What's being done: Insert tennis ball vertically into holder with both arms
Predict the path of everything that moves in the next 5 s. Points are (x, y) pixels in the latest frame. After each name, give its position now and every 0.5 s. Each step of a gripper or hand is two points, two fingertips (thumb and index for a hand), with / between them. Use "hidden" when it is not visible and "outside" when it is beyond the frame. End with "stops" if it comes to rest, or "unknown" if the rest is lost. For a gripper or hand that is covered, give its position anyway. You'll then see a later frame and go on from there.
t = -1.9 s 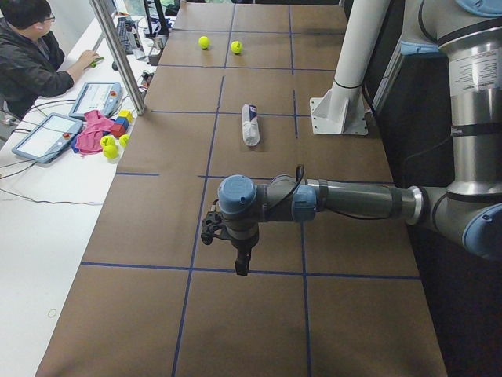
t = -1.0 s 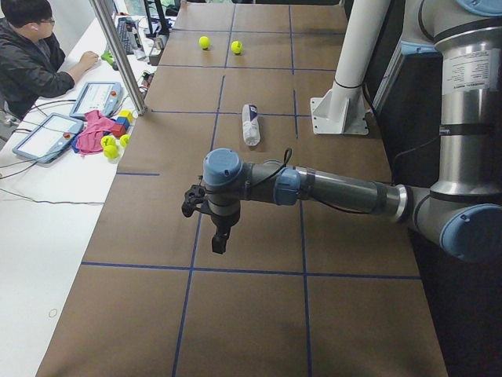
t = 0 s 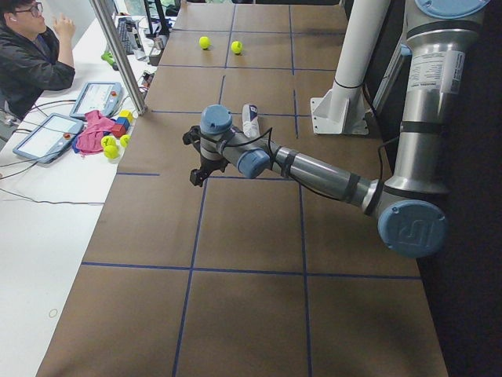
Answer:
clear tennis ball can: (250, 125) (250, 125) (250, 125) (250, 125) (250, 125) (250, 125) (250, 125) (250, 125) (250, 124) (249, 118) (247, 103)
person's hand: (56, 20)/(63, 13) (45, 21)/(51, 13) (34, 22)/(40, 12) (23, 23)/(28, 12) (19, 30)/(22, 15) (20, 29)/(20, 17) (21, 28)/(19, 18) (22, 28)/(21, 19) (24, 27)/(23, 19) (25, 27)/(25, 20) (29, 26)/(29, 20)
robot's left gripper: (201, 185)/(221, 171) (218, 132)/(238, 127) (237, 108)/(255, 106) (242, 103)/(260, 104) (242, 105)/(260, 106) (243, 109)/(261, 110) (242, 114)/(259, 115) (241, 119)/(257, 119) (242, 120)/(255, 121) (243, 115)/(253, 115) (241, 93)/(251, 93)

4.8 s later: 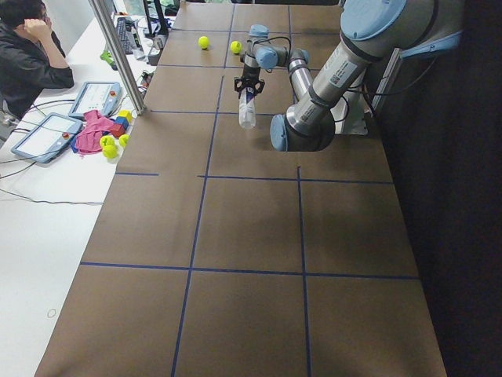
clear tennis ball can: (247, 108) (247, 92) (246, 77) (244, 79) (242, 83) (240, 87) (241, 93) (242, 98) stops
person's hand: (25, 27)/(25, 20) (36, 25)/(37, 20) (46, 24)/(49, 19) (48, 24)/(53, 20) (49, 25)/(57, 22) (49, 25)/(60, 23) (50, 26)/(61, 25) stops
robot's left gripper: (241, 101)/(251, 102) (242, 77)/(252, 77) (239, 61)/(249, 60) (238, 57)/(248, 55) (237, 60)/(249, 58) (234, 74)/(245, 72) (235, 82)/(246, 80) (236, 87)/(248, 84) (234, 87)/(248, 84) stops
robot's right gripper: (261, 2)/outside (261, 2)/outside (261, 2)/outside (261, 2)/outside (261, 2)/outside (261, 2)/outside (261, 2)/outside (261, 2)/outside (261, 2)/outside (258, 5)/outside (249, 13)/(244, 7)

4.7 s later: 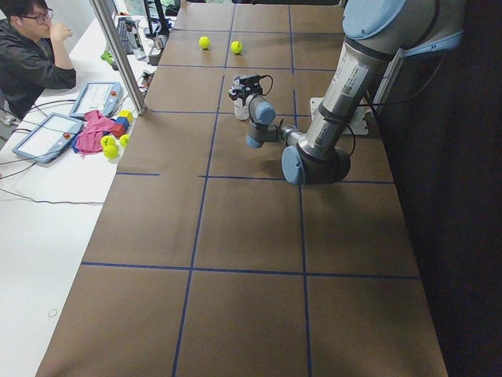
yellow tennis ball: (236, 47) (236, 47) (236, 47) (236, 47) (236, 47) (235, 46) (233, 45) (234, 45) (238, 48) (242, 51) (242, 56)
robot's right gripper: (255, 7)/(251, 1) (245, 16)/(241, 10) (238, 34)/(235, 27) (239, 45)/(235, 38) (240, 53)/(235, 45) (240, 55)/(236, 48) (237, 54)/(234, 48) (237, 52)/(235, 47) (242, 56)/(241, 50) (245, 61)/(246, 56) (243, 66)/(245, 60)

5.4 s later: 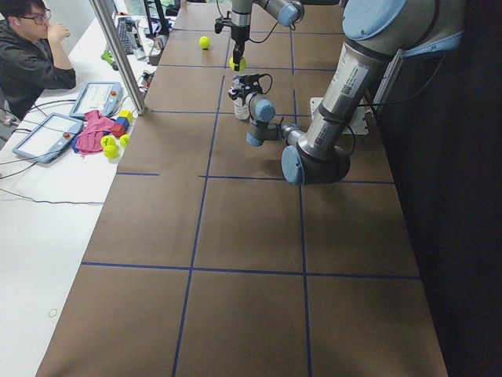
yellow tennis ball: (238, 64) (237, 66) (237, 69) (239, 83) (242, 99) (244, 112) stops
robot's right gripper: (238, 74)/(241, 67) (237, 79)/(239, 72) (238, 80)/(240, 72) (238, 80)/(241, 71) (239, 81)/(242, 70) (241, 74)/(243, 64) (239, 59)/(239, 50) (235, 48)/(233, 39) (225, 34)/(221, 24) (217, 34)/(212, 25) (217, 38)/(211, 29)

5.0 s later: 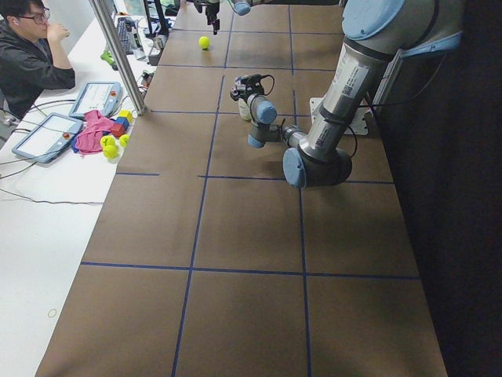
yellow tennis ball: (204, 42) (204, 42) (204, 42) (203, 42) (202, 41) (201, 40) (210, 40) (221, 41) (233, 41) (238, 48) (242, 57)
robot's right gripper: (217, 38)/(211, 29) (215, 44)/(209, 35) (211, 46)/(205, 37) (210, 48)/(204, 38) (209, 49)/(205, 42) (207, 48)/(202, 41) (204, 45)/(201, 38) (214, 40)/(212, 34) (234, 45)/(233, 40) (247, 54)/(247, 49) (248, 63)/(249, 58)

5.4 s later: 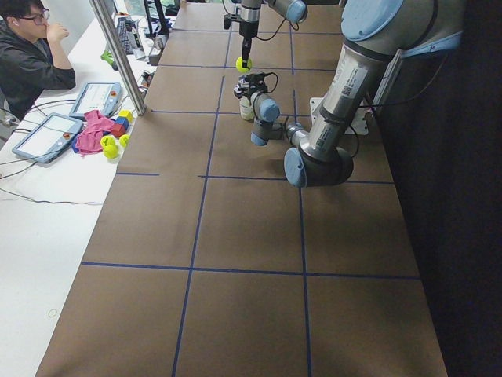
yellow tennis ball: (244, 64) (246, 68) (247, 71) (248, 78) (247, 87) (247, 97) (247, 101) (247, 100) (248, 100) (248, 100) hidden
robot's left gripper: (238, 87)/(253, 84) (238, 87)/(253, 84) (238, 87)/(253, 84) (238, 87)/(253, 84) (238, 87)/(253, 84) (238, 88)/(253, 84) (238, 87)/(253, 84) (239, 85)/(256, 81) (241, 79)/(259, 75) (236, 69)/(255, 65) (221, 79)/(240, 74)
robot's right gripper: (246, 71)/(247, 65) (247, 75)/(248, 69) (250, 79)/(251, 72) (250, 79)/(250, 72) (249, 79)/(250, 72) (249, 79)/(250, 69) (249, 78)/(250, 68) (244, 66)/(243, 56) (237, 56)/(234, 46) (235, 45)/(230, 35) (236, 30)/(230, 21)

